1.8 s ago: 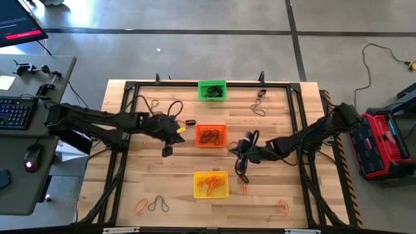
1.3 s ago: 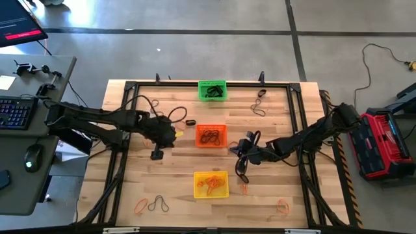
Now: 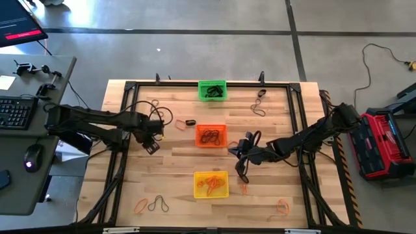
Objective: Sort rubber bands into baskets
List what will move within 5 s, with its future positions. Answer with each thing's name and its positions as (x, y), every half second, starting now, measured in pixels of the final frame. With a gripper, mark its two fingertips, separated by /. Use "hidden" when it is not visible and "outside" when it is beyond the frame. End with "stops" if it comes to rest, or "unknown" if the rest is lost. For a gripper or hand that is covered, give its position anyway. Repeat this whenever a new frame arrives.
robot's left gripper: (146, 141)/(149, 144) (147, 143)/(149, 146) (151, 143)/(152, 144) (153, 150)/(153, 150) (154, 146)/(155, 147) (151, 142)/(153, 146) (153, 145)/(153, 146) (172, 154)/(172, 155) (188, 162)/(188, 162) (200, 173)/(200, 173) (207, 180)/(207, 180)

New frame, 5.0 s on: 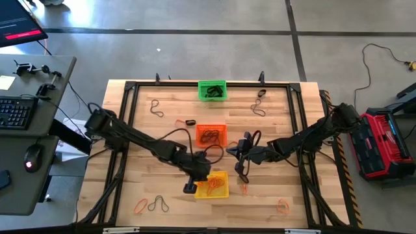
robot's left gripper: (207, 180)/(207, 180) (207, 177)/(207, 177) (203, 175)/(202, 178) (204, 171)/(202, 176) (205, 167)/(204, 171) (195, 157)/(194, 161) (190, 146)/(190, 150) (187, 139)/(187, 143) stops
robot's right gripper: (226, 151)/(226, 151) (226, 151)/(226, 151) (226, 151)/(226, 151) (226, 151)/(226, 151) (226, 151)/(226, 150) (233, 131)/(236, 128) (249, 113)/(254, 110) (253, 109)/(259, 107) (252, 111)/(255, 110) (247, 115)/(247, 115) (235, 120)/(235, 120)

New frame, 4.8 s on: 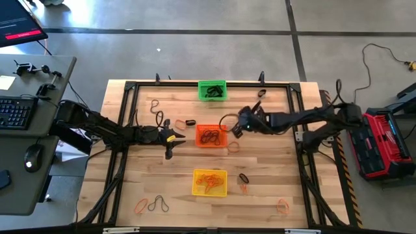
thin black rubber band: hidden hidden (220, 132) (216, 134) (213, 136) stops
robot's left gripper: (186, 137)/(186, 141) (186, 137)/(186, 141) (185, 138)/(186, 142) (185, 138)/(185, 142) (185, 138)/(185, 142) (185, 137)/(186, 141) (186, 132)/(187, 133) (184, 130)/(184, 130) stops
robot's right gripper: (238, 119)/(239, 119) (229, 125)/(229, 125) (220, 127)/(220, 127) (217, 131)/(217, 131) (216, 131)/(216, 131) (213, 134)/(215, 129) (215, 131)/(215, 131) (212, 143)/(212, 143) (212, 150)/(212, 150) (213, 154)/(213, 154) (213, 154)/(213, 154)

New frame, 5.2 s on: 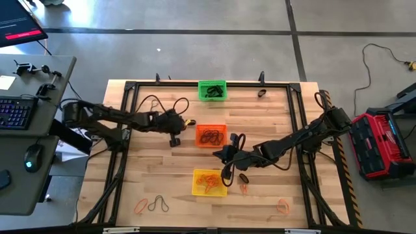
thin orange rubber band: hidden (187, 150) (193, 173) (201, 183) (203, 184) stops
robot's left gripper: (184, 129)/(184, 129) (190, 148)/(190, 148) (192, 173)/(192, 173) (202, 182)/(202, 182) (204, 185)/(204, 185) (206, 183)/(205, 185) (203, 174)/(202, 177) (199, 171)/(199, 172) stops
robot's right gripper: (213, 154)/(213, 154) (214, 155)/(214, 155) (214, 157)/(214, 157) (214, 158)/(214, 158) (215, 158)/(215, 158) (215, 158)/(215, 158) (216, 160)/(216, 160) (225, 168)/(225, 168) (254, 188)/(254, 188) (278, 198)/(278, 197) (281, 201)/(284, 196)

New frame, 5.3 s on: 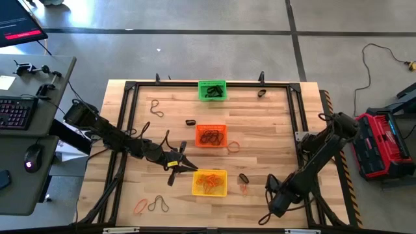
robot's left gripper: (198, 170)/(198, 171) (198, 170)/(198, 171) (198, 170)/(198, 171) (198, 170)/(197, 171) (198, 170)/(198, 171) (198, 170)/(198, 171) (198, 170)/(198, 171) (198, 168)/(198, 169) (195, 153)/(195, 154) (192, 135)/(192, 135) (186, 122)/(186, 123)
robot's right gripper: (281, 203)/(284, 198) (283, 204)/(286, 199) (284, 202)/(284, 201) (274, 203)/(274, 203) (239, 191)/(239, 191) (216, 181)/(216, 181) (213, 178)/(213, 178) (209, 173)/(210, 168) (205, 158)/(205, 158) (205, 147)/(205, 147) (222, 131)/(222, 131)

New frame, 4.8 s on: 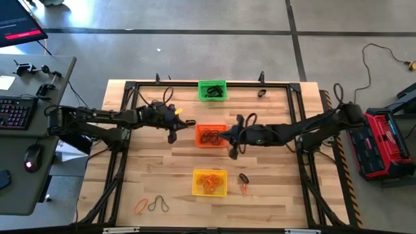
wide black rubber band: (190, 122) (190, 122) (190, 122) (190, 122) (191, 120) (193, 108) (200, 88) (205, 89) (209, 90) stops
robot's left gripper: (188, 126)/(188, 127) (184, 119)/(184, 122) (186, 116)/(187, 122) (187, 119)/(188, 125) (188, 121)/(189, 125) (190, 110)/(190, 111) (197, 87)/(197, 87) (204, 88)/(204, 88) (204, 89)/(204, 89) (204, 92)/(204, 92) (205, 93)/(205, 94)
robot's right gripper: (217, 135)/(217, 135) (224, 128)/(224, 128) (222, 131)/(222, 131) stops

